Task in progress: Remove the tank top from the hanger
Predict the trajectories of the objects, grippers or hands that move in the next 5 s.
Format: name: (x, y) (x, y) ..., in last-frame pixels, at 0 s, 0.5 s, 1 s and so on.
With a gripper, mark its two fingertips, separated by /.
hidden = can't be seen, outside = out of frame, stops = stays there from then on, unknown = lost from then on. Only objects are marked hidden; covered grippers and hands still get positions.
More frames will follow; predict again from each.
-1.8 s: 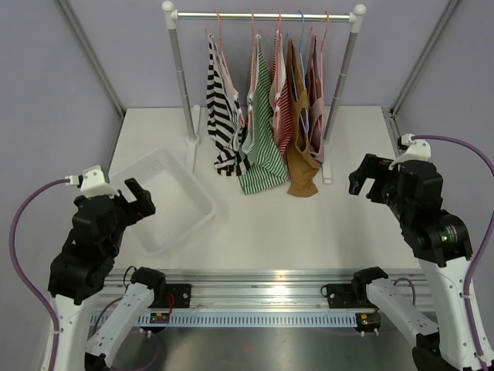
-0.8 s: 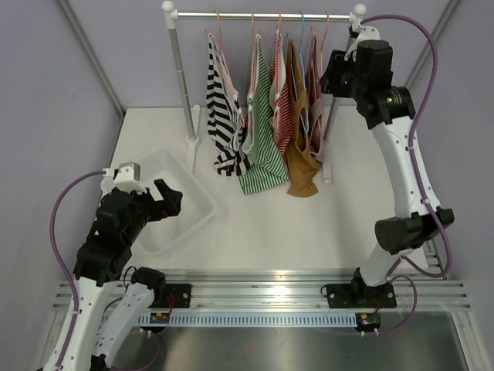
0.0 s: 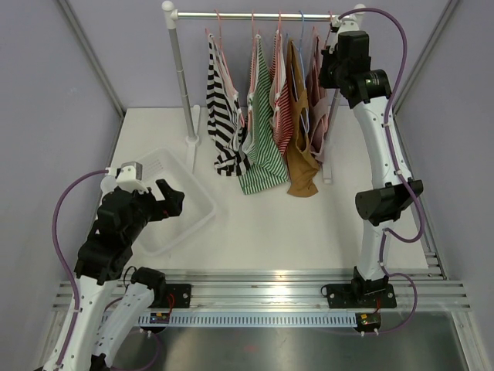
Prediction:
dusty pink tank top: (317, 104) (323, 107) (335, 122) (347, 171) (344, 199) (338, 201) (326, 196) (321, 209) (314, 227) (299, 234) (294, 233)
pink wire hanger: (323, 77) (338, 75) (358, 90) (373, 139) (366, 177) (357, 185) (344, 187) (333, 164) (340, 135) (360, 118) (347, 92)
robot's left gripper: (156, 197)/(183, 193) (157, 196)/(184, 193) (164, 168)/(191, 168) (237, 135)/(266, 149) (304, 128)/(332, 147) (313, 131)/(315, 132) (276, 120)/(276, 120) (254, 126)/(254, 126) (294, 193)/(294, 193) (271, 195)/(272, 195) (230, 195)/(259, 205)
robot's right gripper: (322, 77)/(322, 77) (331, 70)/(331, 70) (357, 96)/(357, 96) (381, 138)/(381, 138) (364, 186)/(364, 186) (358, 189)/(358, 189) (350, 196)/(350, 196) (350, 191)/(350, 191) (328, 145)/(328, 145) (363, 134)/(363, 134) (335, 98)/(335, 98)

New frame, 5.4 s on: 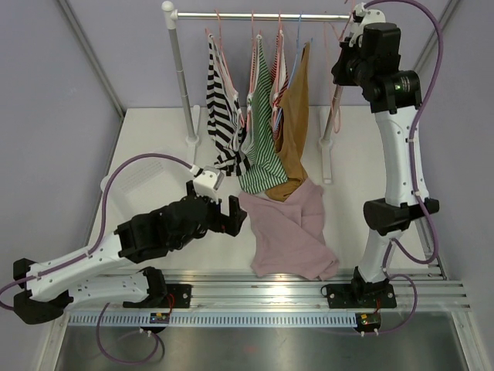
dusty pink tank top: (291, 232) (291, 232) (291, 232) (293, 232) (273, 221) (220, 197) (177, 188) (163, 203) (168, 210) stops
pink wire hanger: (337, 70) (330, 73) (330, 73) (331, 73) (331, 73) (330, 73) (327, 72) (324, 71) (322, 71) (320, 70) (327, 71)
robot's left gripper: (218, 202)/(246, 212) (226, 212)/(252, 225) (265, 222)/(288, 239) (293, 230)/(315, 247) (297, 240)/(298, 241) (243, 184)/(244, 185) (158, 164)/(159, 163) (138, 183)/(161, 169) (137, 179)/(165, 166) (126, 186)/(156, 178) (129, 189)/(159, 181)
robot's right gripper: (335, 71)/(335, 71) (327, 79)/(327, 79) (325, 95)/(355, 95) (341, 156)/(372, 150) (346, 177)/(375, 166) (345, 176)/(374, 165) (344, 169)/(373, 158) (332, 164)/(356, 152) (306, 106)/(327, 108) (289, 72)/(310, 75) (299, 79)/(303, 79)

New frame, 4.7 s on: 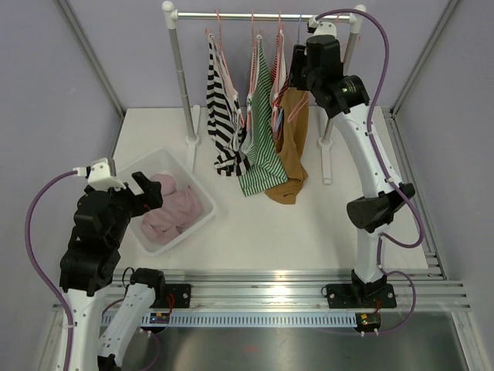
pink wire hanger: (319, 70) (333, 73) (328, 71) (329, 64) (335, 68) (334, 69) stops
brown tank top: (293, 133) (294, 135) (296, 133) (303, 129) (326, 163) (332, 196) (321, 199) (310, 201) (302, 203) (299, 230) (295, 235)
blue wire hanger: (294, 74) (299, 74) (305, 71) (318, 79) (350, 127) (361, 165) (346, 170) (331, 173) (318, 170) (312, 124) (321, 111)
robot's left gripper: (128, 190)/(159, 182) (130, 188)/(160, 181) (140, 186)/(169, 181) (167, 167)/(194, 168) (247, 122)/(278, 135) (300, 123)/(323, 137) (286, 123)/(287, 123) (236, 125)/(236, 125) (244, 137)/(245, 137) (294, 189)/(294, 189) (274, 196)/(282, 200)
robot's right gripper: (291, 75)/(306, 76) (302, 79)/(302, 79) (307, 75)/(307, 75) (322, 81)/(322, 81) (356, 132)/(356, 132) (361, 169)/(361, 169) (347, 177)/(347, 177) (334, 185)/(334, 185) (332, 188)/(332, 188) (320, 154)/(320, 154) (346, 126)/(346, 126)

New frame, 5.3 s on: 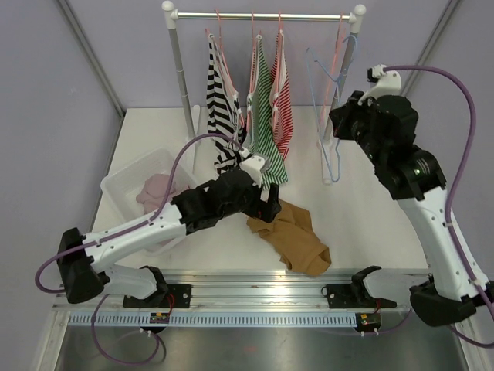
brown tank top: (292, 236) (292, 236) (292, 236) (292, 236) (293, 236) (288, 237) (262, 218) (207, 187) (163, 189) (164, 197) (165, 202)
blue wire hanger: (329, 106) (325, 77) (327, 68) (326, 71) (328, 70) (329, 70) (327, 71) stops
robot's left gripper: (255, 196)/(280, 207) (223, 199)/(249, 211) (221, 204)/(247, 216) (250, 214)/(275, 230) (277, 224)/(300, 240) (294, 238)/(294, 238) (262, 211)/(263, 211) (181, 168)/(182, 168) (143, 185)/(163, 174) (139, 184)/(166, 174) (145, 195)/(173, 193)
robot's right gripper: (334, 113)/(334, 113) (321, 76)/(321, 76) (328, 72)/(328, 72) (316, 79)/(345, 82) (344, 132)/(377, 129) (340, 175)/(367, 164) (346, 181)/(373, 171) (347, 180)/(374, 170) (334, 165)/(358, 157) (298, 116)/(317, 117) (277, 75)/(301, 76)

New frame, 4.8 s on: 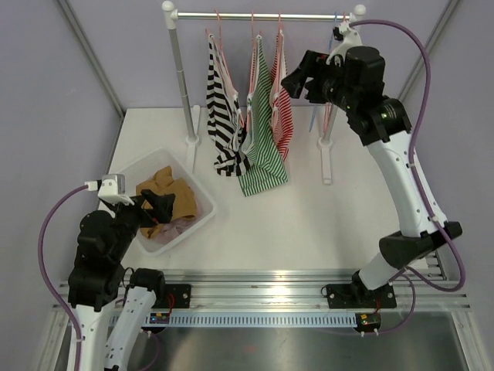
pink wire hanger: (333, 73) (328, 72) (324, 71) (324, 71) (326, 72) (332, 72) stops
red-and-white striped tank top: (281, 100) (281, 100) (282, 100) (283, 99) (286, 105) (303, 125) (329, 141) (333, 173) (330, 191) (314, 195) (302, 209)
pink wire hanger: (278, 73) (278, 73) (284, 73) (286, 71) (297, 73) (320, 93) (356, 105) (360, 147) (354, 171) (341, 190) (331, 170)
robot's left gripper: (146, 195)/(173, 193) (146, 195)/(173, 193) (150, 194)/(177, 193) (150, 194)/(178, 193) (151, 194)/(179, 193) (162, 174)/(187, 174) (229, 133)/(257, 144) (278, 110)/(309, 128) (304, 127)/(308, 130) (257, 118)/(257, 118) (244, 132)/(244, 132)
robot's right gripper: (284, 82)/(307, 85) (276, 82)/(293, 81) (288, 80)/(290, 80) (288, 79)/(288, 79) (297, 73)/(297, 73) (322, 109)/(322, 109) (364, 118)/(364, 118) (364, 173)/(365, 173) (355, 185)/(355, 185) (347, 205)/(347, 205) (346, 206)/(346, 206)

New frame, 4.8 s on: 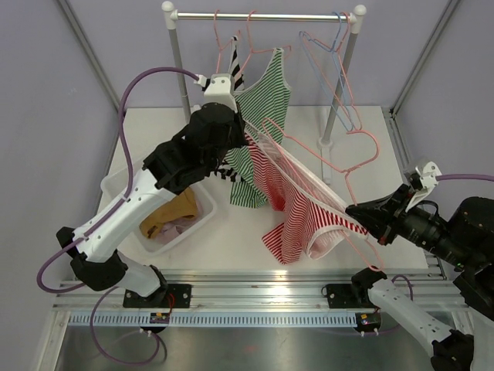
red-and-white striped tank top: (302, 198) (302, 232) (295, 248) (292, 251) (292, 251) (292, 251) (292, 251) (292, 251) (290, 252) (245, 214) (201, 197)
pink wire hanger: (337, 187) (320, 133) (332, 115) (334, 93) (324, 71) stops
robot's left gripper: (242, 121)/(242, 121) (279, 172)/(279, 172) (284, 205)/(286, 207) (263, 210)/(288, 231) (239, 205)/(266, 224) (240, 209)/(267, 228) (265, 223)/(288, 243) (275, 242)/(295, 260) (285, 253)/(286, 253) (232, 195)/(232, 195) (149, 159)/(150, 159)
robot's right gripper: (348, 206)/(348, 206) (335, 179)/(335, 179) (340, 138)/(340, 138) (329, 112)/(329, 112) (322, 75)/(323, 75) (314, 82)/(324, 83) (328, 102)/(360, 101) (328, 184)/(351, 168) (336, 204)/(358, 182) (336, 203)/(359, 183) (334, 196)/(357, 175)

